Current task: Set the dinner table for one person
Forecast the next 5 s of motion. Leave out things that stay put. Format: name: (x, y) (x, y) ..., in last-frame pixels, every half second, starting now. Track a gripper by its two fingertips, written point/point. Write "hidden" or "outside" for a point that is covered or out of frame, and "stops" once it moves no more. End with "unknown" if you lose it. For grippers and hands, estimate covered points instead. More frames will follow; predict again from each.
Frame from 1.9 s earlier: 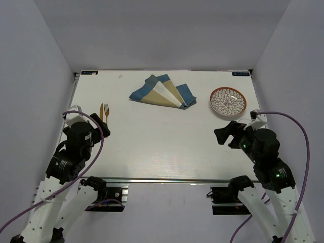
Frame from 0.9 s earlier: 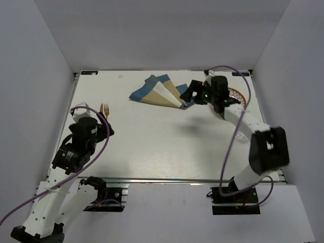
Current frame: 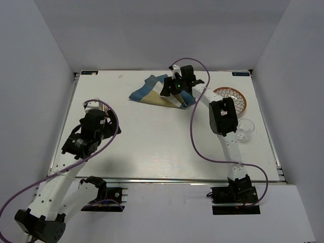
blue, tan and white placemat: (163, 93) (162, 101) (160, 120) (163, 127) (164, 128) (164, 128) (164, 128) (164, 125) (166, 93) (171, 100) (172, 116)
robot's right gripper: (161, 94)/(168, 92) (166, 99)/(166, 99) (164, 118)/(164, 118) (161, 152)/(166, 146) (171, 144)/(185, 138) (170, 93)/(182, 92) (168, 109)/(176, 108) (171, 110)/(171, 110) (171, 67)/(171, 67) (166, 119)/(166, 119) (159, 137)/(161, 136)

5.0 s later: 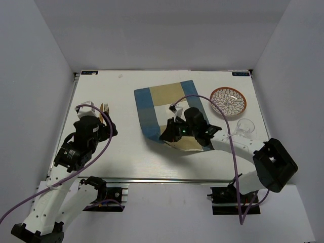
blue, tan and white placemat: (172, 115) (173, 118) (172, 119) (168, 118) (164, 117) (163, 117) (156, 113) (159, 111) (164, 107) (165, 105) (167, 102)
robot's left gripper: (97, 130)/(114, 124) (119, 121)/(135, 116) (147, 109)/(159, 105) (142, 123)/(154, 117) (137, 131)/(152, 126) (137, 118)/(151, 113) (135, 127)/(148, 121) (137, 122)/(151, 119) (144, 114)/(158, 113) (129, 121)/(144, 120) (130, 121)/(144, 118)
robot's right gripper: (159, 137)/(161, 136) (173, 146)/(186, 150) (186, 144)/(198, 153) (184, 117)/(197, 123) (185, 93)/(200, 96) (178, 145)/(191, 148) (180, 123)/(193, 128) (192, 128)/(206, 133) (191, 124)/(205, 127) (186, 111)/(200, 112) (186, 116)/(200, 118)

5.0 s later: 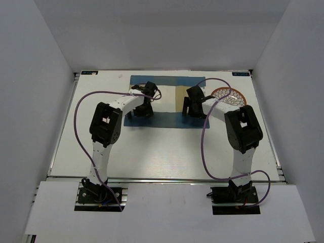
patterned plate with orange rim: (228, 102) (228, 102) (228, 102) (228, 102) (228, 102) (229, 102) (237, 103) (232, 98) (218, 94) (186, 96) (167, 96)
robot's left gripper: (130, 120)/(144, 118) (127, 121)/(141, 117) (127, 121)/(140, 117) (124, 118)/(138, 112) (113, 123)/(130, 118) (112, 133)/(129, 131) (112, 132)/(129, 129) (105, 130)/(123, 126) (105, 131)/(122, 126) (100, 132)/(117, 125) (100, 131)/(117, 125)
robot's right gripper: (186, 116)/(200, 118) (184, 113)/(198, 115) (184, 113)/(197, 114) (185, 109)/(199, 111) (204, 106)/(219, 105) (215, 110)/(220, 109) (222, 108)/(222, 108) (220, 107)/(220, 106) (203, 98)/(204, 98) (167, 101)/(167, 101) (159, 106)/(159, 106)

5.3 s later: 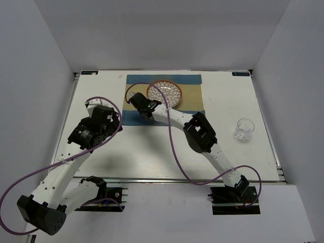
clear drinking glass: (244, 130) (244, 130) (244, 130) (244, 130) hidden (244, 128) (243, 126) (229, 114) (206, 89) (195, 79) (192, 76)
robot's right gripper: (157, 105)/(157, 105) (157, 107)/(157, 107) (155, 110)/(161, 98) (153, 103)/(165, 93) (215, 111)/(234, 113) (230, 116)/(247, 121) (238, 122)/(239, 123) (227, 103)/(227, 103) (199, 84)/(199, 84) (191, 75)/(191, 75) (189, 74)/(189, 74)

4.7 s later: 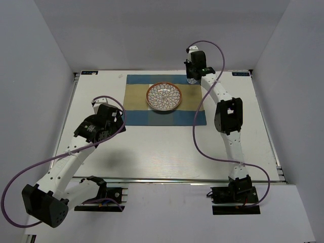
gold fork: hidden hidden hidden hidden (107, 120) (107, 120) (106, 120) (108, 120) (109, 119) (116, 109) (130, 103)
robot's left gripper: (103, 132)/(120, 127) (104, 132)/(121, 127) (104, 133)/(121, 127) (103, 131)/(119, 125) (93, 129)/(107, 121) (93, 131)/(105, 124) (100, 120)/(110, 115) (107, 123)/(113, 120) (111, 122)/(111, 122) (118, 108)/(118, 108) (136, 99)/(136, 99)
robot's right gripper: (190, 73)/(190, 73) (184, 74)/(193, 72) (183, 60)/(197, 59) (179, 123)/(192, 123) (182, 143)/(193, 140) (183, 154)/(194, 151) (183, 155)/(193, 152) (182, 155)/(192, 152) (182, 155)/(192, 151) (184, 155)/(194, 152) (187, 157)/(198, 153)

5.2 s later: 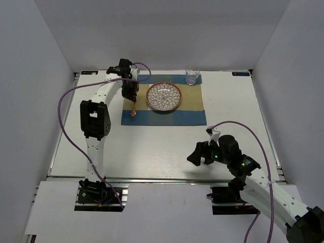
gold knife: hidden (101, 120) (101, 120) (101, 120) (101, 120) (101, 120) (100, 121) (98, 119) (115, 107) (165, 103) (192, 104)
robot's left gripper: (135, 101)/(135, 101) (133, 107)/(133, 107) (132, 105)/(132, 105) (125, 104)/(138, 104) (102, 89)/(118, 84) (90, 126)/(103, 118) (97, 130)/(104, 125) (100, 127)/(102, 126) (113, 109)/(115, 108) (173, 105)/(176, 105) (193, 111)/(195, 110)
robot's right gripper: (187, 158)/(198, 154) (188, 159)/(199, 156) (188, 160)/(198, 157) (187, 161)/(198, 158) (187, 161)/(198, 158) (187, 162)/(197, 158) (186, 162)/(196, 158) (186, 162)/(196, 158) (192, 153)/(204, 152) (206, 130)/(220, 133) (211, 134)/(226, 137)

